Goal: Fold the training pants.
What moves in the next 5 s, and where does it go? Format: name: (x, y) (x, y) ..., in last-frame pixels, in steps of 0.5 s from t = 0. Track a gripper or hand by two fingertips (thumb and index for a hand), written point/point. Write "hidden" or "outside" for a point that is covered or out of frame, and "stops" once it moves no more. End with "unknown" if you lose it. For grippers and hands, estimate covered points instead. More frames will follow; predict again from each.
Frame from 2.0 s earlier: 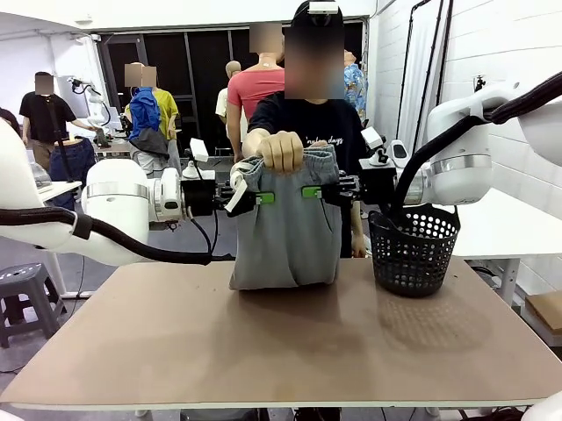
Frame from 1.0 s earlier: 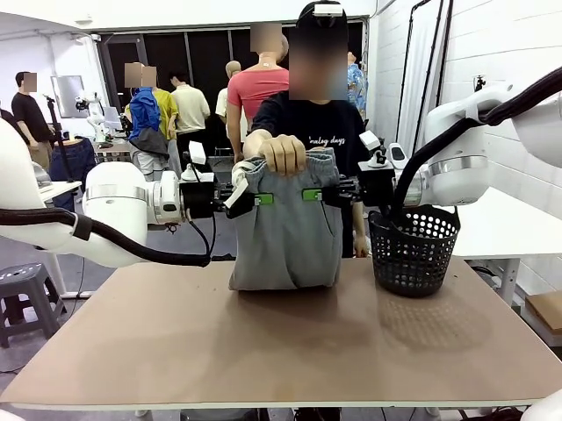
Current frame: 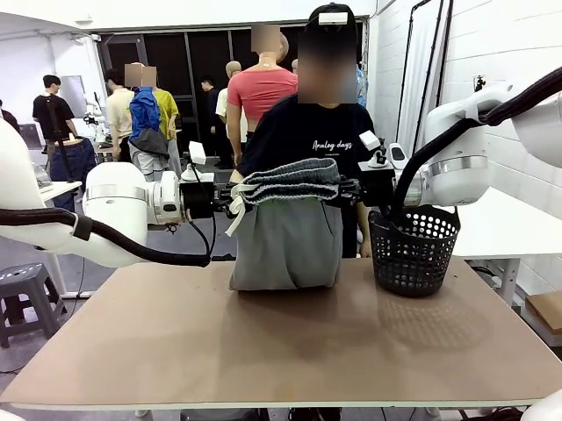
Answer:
hand on the left: (241, 203)/(235, 212) (251, 237)/(247, 249) (250, 231)/(246, 243) (248, 225)/(246, 236) (249, 220)/(247, 232) (250, 219)/(247, 230) (249, 218)/(246, 228) (248, 217)/(246, 227) (247, 214)/(245, 225) (249, 209)/(247, 219) (252, 201)/(252, 210)
hand on the right: (363, 254)/(367, 265) (336, 254)/(335, 266) (334, 245)/(332, 256) (332, 236)/(328, 247) (329, 230)/(325, 240) (326, 225)/(323, 236) (325, 221)/(321, 232) (325, 220)/(321, 231) (324, 218)/(321, 228) (324, 212)/(321, 222) (325, 202)/(321, 212)

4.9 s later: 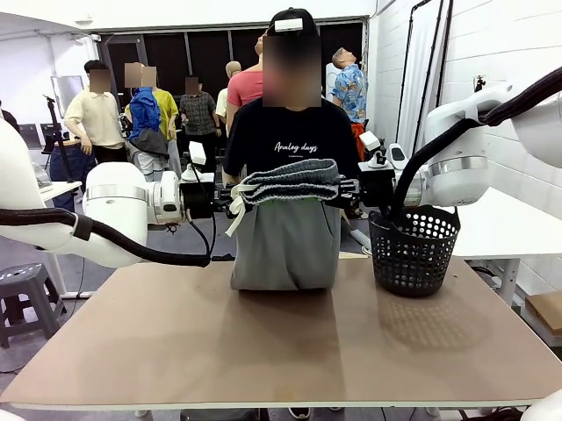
grey training pants: (285, 225) (286, 228) (287, 231) (287, 233) (287, 234) (287, 234) (287, 232) (287, 228) (287, 229) (287, 241) (287, 242)
hand on the left: (251, 203)/(250, 212) (258, 193)/(257, 202) (264, 183)/(264, 192) (270, 174)/(270, 182) (270, 172)/(270, 180) (270, 170)/(270, 178) (268, 161)/(269, 169) (261, 148)/(265, 156) (245, 144)/(250, 157) (238, 158)/(241, 173) (239, 160)/(241, 175)
hand on the right: (325, 204)/(321, 214) (325, 195)/(321, 203) (325, 185)/(321, 193) (325, 175)/(321, 182) (327, 178)/(324, 184) (330, 180)/(326, 186) (330, 171)/(325, 174) (329, 156)/(323, 156) (326, 146)/(324, 158) (317, 160)/(323, 178) (315, 167)/(324, 196)

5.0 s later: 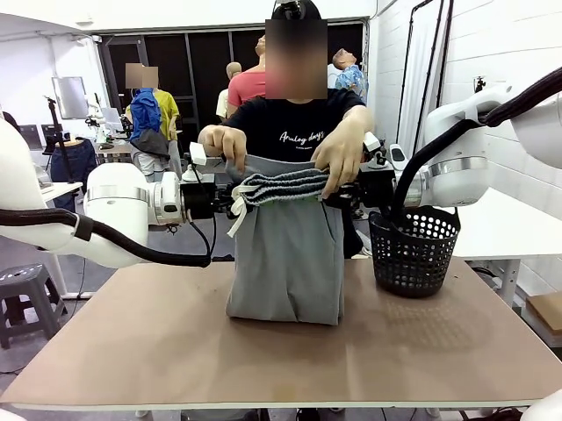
hand on the left: (239, 160)/(241, 175) (249, 153)/(263, 168) (260, 146)/(285, 162) (271, 148)/(294, 163) (282, 158)/(295, 169) (292, 167)/(295, 175) stops
hand on the right: (315, 167)/(324, 196) (312, 166)/(319, 191) (309, 165)/(314, 185) (313, 163)/(314, 176) (322, 161)/(318, 164) (331, 158)/(322, 153) (339, 206)/(341, 217) (346, 251)/(350, 261) (348, 256)/(352, 268) stops
robot's left gripper: (272, 198)/(272, 197) (273, 198)/(272, 197) (273, 198)/(272, 197) (274, 198)/(273, 197) (273, 198)/(273, 197) (273, 198)/(273, 197) (273, 198)/(273, 197) (274, 199)/(273, 197) (272, 203)/(269, 193) (267, 206)/(263, 189) (261, 210)/(256, 192)
robot's right gripper: (302, 195)/(303, 195) (303, 195)/(303, 195) (303, 195)/(303, 195) (303, 195)/(303, 195) (303, 195)/(303, 196) (303, 195)/(303, 196) (303, 195)/(303, 196) (303, 194)/(303, 196) (305, 190)/(306, 198) (310, 185)/(312, 199) (314, 188)/(314, 201)

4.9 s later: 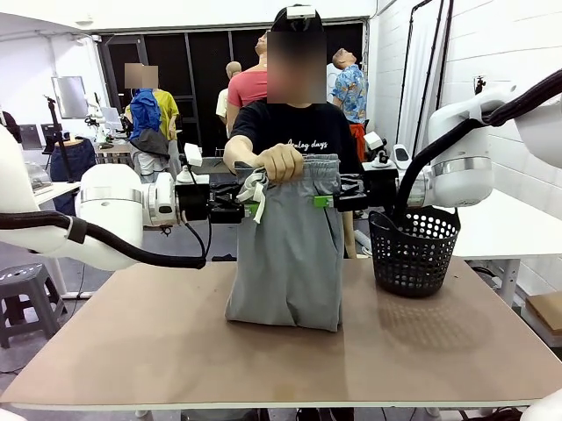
robot's left gripper: (263, 209)/(259, 191) (253, 211)/(246, 193) (247, 206)/(238, 190) (245, 207)/(236, 191) (246, 211)/(239, 194) (249, 210)/(243, 193) (254, 218)/(252, 203) (257, 225)/(257, 210) (267, 214)/(267, 198) (267, 212)/(267, 197) (270, 202)/(270, 192)
robot's right gripper: (312, 187)/(313, 200) (320, 188)/(317, 202) (325, 185)/(321, 200) (326, 186)/(321, 200) (319, 193)/(316, 204) (314, 196)/(313, 207) (311, 204)/(310, 215) (308, 209)/(307, 221) (298, 202)/(298, 214) (296, 191)/(296, 204) (298, 196)/(297, 204)

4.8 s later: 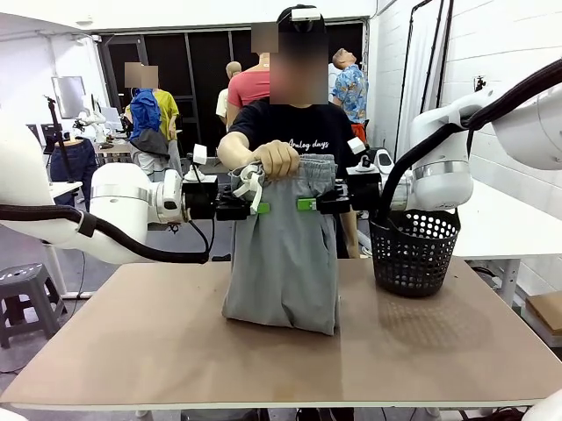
hand on the left: (291, 164)/(292, 172) (290, 165)/(292, 174) (289, 167)/(292, 176) (275, 182)/(277, 192) (253, 206)/(252, 218) (230, 230)/(227, 245) (232, 234)/(229, 249) (237, 237)/(235, 252) (247, 236)/(245, 251) (260, 234)/(261, 247) outside
hand on the right: (351, 256)/(355, 268) (351, 256)/(354, 268) (351, 256)/(354, 268) (350, 256)/(354, 268) (350, 257)/(353, 268) (350, 257)/(353, 268) (349, 257)/(352, 268) (350, 257)/(353, 268) (358, 253)/(363, 263) (374, 240)/(381, 249) (400, 228)/(410, 238)

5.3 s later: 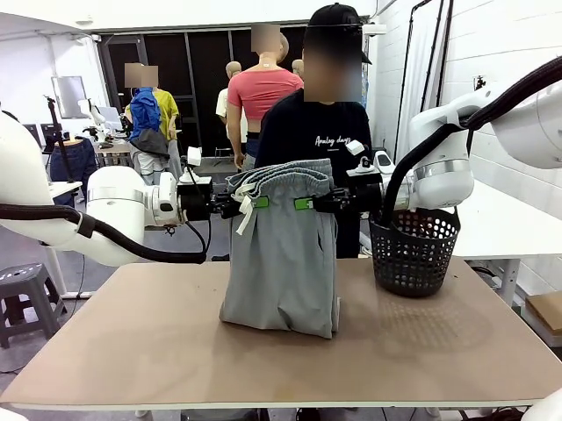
grey training pants: (280, 249) (281, 241) (281, 233) (282, 225) (283, 225) (283, 228) (282, 216) (282, 196) (282, 213) (282, 232) (280, 251)
black perforated basket: (414, 251) (411, 234) (409, 216) (407, 199) (428, 196) (447, 197) stops
hand on the left: outside outside outside (386, 188)/(403, 194) (410, 171)/(437, 186) (440, 176)/(462, 187) (441, 181)/(460, 196) outside outside (351, 266)/(350, 282) (349, 268)/(345, 284)
hand on the right: (416, 220)/(427, 231) (412, 206)/(424, 214) (407, 191)/(422, 198) (403, 177)/(420, 182) (409, 172)/(427, 177) (417, 170)/(436, 177) (419, 172)/(436, 179) outside outside outside outside
robot's left gripper: (268, 201)/(268, 200) (268, 201)/(268, 200) (264, 195)/(264, 194) (263, 170)/(263, 169) (268, 160)/(267, 159) (266, 162)/(266, 161) (266, 148)/(265, 148) (265, 139)/(264, 138) (271, 167)/(271, 167) (269, 184)/(268, 184) (265, 213)/(265, 213)
robot's right gripper: (294, 203)/(294, 204) (294, 203)/(294, 204) (293, 198)/(293, 199) (291, 170)/(291, 170) (292, 159)/(292, 159) (293, 162)/(293, 162) (291, 150)/(291, 149) (289, 139)/(290, 139) (295, 169)/(295, 169) (292, 185)/(293, 184) (293, 217)/(293, 216)

